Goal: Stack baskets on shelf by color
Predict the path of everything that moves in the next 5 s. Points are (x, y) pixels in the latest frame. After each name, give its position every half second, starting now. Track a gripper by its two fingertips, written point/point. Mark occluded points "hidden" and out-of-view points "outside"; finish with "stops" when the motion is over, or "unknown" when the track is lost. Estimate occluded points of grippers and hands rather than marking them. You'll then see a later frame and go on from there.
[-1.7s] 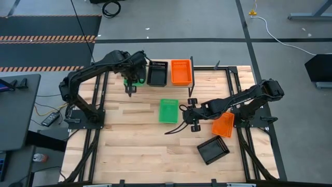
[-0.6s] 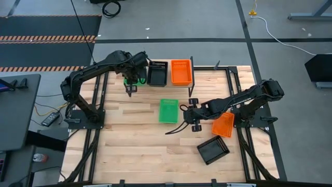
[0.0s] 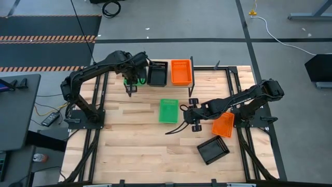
robot's left gripper: (135, 79)/(135, 82) (136, 76)/(137, 79) (136, 77)/(136, 78) (135, 74)/(136, 81) (136, 76)/(137, 83) (147, 78)/(148, 83) (146, 88)/(147, 92) (142, 101)/(143, 104) (140, 107)/(141, 111) stops
robot's right gripper: (188, 119)/(187, 113) (188, 119)/(188, 113) (189, 119)/(188, 114) (189, 119)/(188, 114) (189, 120)/(188, 114) (191, 120)/(191, 114) (191, 116)/(191, 111) (174, 110)/(175, 104) (162, 97)/(163, 91) (161, 91)/(162, 86) (162, 89)/(164, 84)

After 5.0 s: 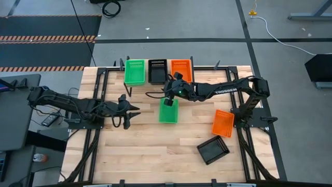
orange plastic basket: (223, 124) (223, 124) (223, 124) (223, 124) (223, 124) (223, 123) (223, 121) (221, 117) (220, 113) (210, 99) (195, 78)
robot's left gripper: (140, 109)/(141, 113) (140, 109)/(141, 113) (140, 109)/(141, 113) (141, 109)/(141, 113) (143, 112)/(144, 115) (145, 124)/(145, 128) (145, 126)/(145, 131) (145, 127)/(145, 131) (145, 126)/(145, 131) (145, 126)/(145, 130) (146, 124)/(146, 128)
robot's right gripper: (162, 89)/(164, 84) (162, 97)/(164, 91) (190, 120)/(190, 115) (210, 131)/(213, 126) (212, 133)/(214, 128) (218, 135)/(220, 130) (215, 135)/(217, 130) (216, 133)/(216, 130) (216, 131)/(216, 131) (202, 107)/(202, 107) (193, 90)/(193, 89)

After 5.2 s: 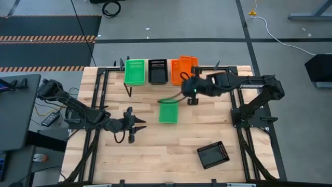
orange plastic basket: (189, 69) (182, 64) (182, 68) (182, 69) (182, 69) (182, 68) (182, 68) (183, 68) (183, 70) stops
robot's right gripper: (185, 84)/(185, 84) (181, 77)/(181, 76) (181, 79)/(181, 77) (181, 79)/(182, 75) (183, 84)/(184, 80) (185, 83)/(186, 79) (186, 79)/(186, 79) (189, 80)/(189, 79) (188, 81)/(189, 80) (184, 81)/(185, 77) (185, 89)/(185, 84)

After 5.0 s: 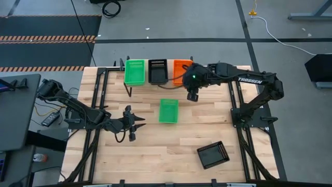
black plastic basket: (213, 155) (213, 155) (213, 155) (213, 155) (213, 155) (213, 154) (207, 141) (201, 128) (180, 96) (164, 70) (163, 69)
robot's left gripper: (145, 120)/(146, 124) (146, 119)/(146, 123) (146, 123)/(147, 128) (143, 135)/(142, 139) (140, 141)/(139, 146) (138, 144)/(137, 149) (137, 146)/(135, 150) (136, 146)/(135, 150) (138, 141)/(137, 146) (143, 134)/(142, 139) (140, 137)/(140, 141)
robot's right gripper: (185, 89)/(185, 84) (195, 110)/(197, 106) (195, 128)/(199, 125) (198, 159)/(202, 156) (197, 161)/(201, 158) (198, 160)/(203, 157) (201, 159)/(201, 159) (195, 140)/(195, 140) (175, 108)/(175, 108) (162, 87)/(162, 87) (159, 79)/(159, 79)

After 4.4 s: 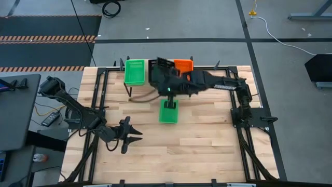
black plastic basket: (164, 71) (163, 69) (162, 68) (161, 67) (160, 70) (159, 72) (157, 74) (157, 74) (157, 73) (157, 71) (158, 70)
robot's left gripper: (143, 135)/(142, 139) (141, 137)/(141, 141) (140, 137)/(140, 141) (140, 136)/(140, 140) (139, 138)/(139, 142) stops
robot's right gripper: (163, 90)/(163, 90) (160, 78)/(160, 78) (161, 79)/(161, 78) (160, 81)/(160, 80) (157, 86)/(157, 82) (157, 85)/(157, 85) (154, 85)/(154, 83) (155, 87)/(156, 81) (156, 88)/(157, 81) (155, 85)/(157, 78) (156, 84)/(158, 77)

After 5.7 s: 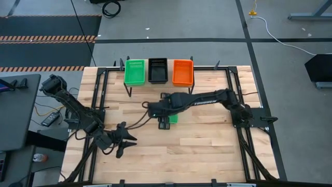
green plastic basket: (169, 111) (169, 111) (169, 111) (168, 112) (156, 103) (144, 87) (136, 68) (136, 62) stops
robot's left gripper: (137, 140)/(137, 144) (135, 142)/(135, 146) (133, 144)/(133, 148) (133, 144)/(133, 148) (134, 141)/(133, 145) (135, 136)/(135, 140) (135, 134)/(136, 138) (135, 130)/(136, 134) stops
robot's right gripper: (160, 117)/(161, 109) (165, 125)/(165, 117) (165, 127)/(166, 120) (169, 127)/(169, 123) (157, 123)/(157, 123) (141, 104)/(141, 104) (134, 84)/(134, 84) (135, 78)/(135, 78) stops

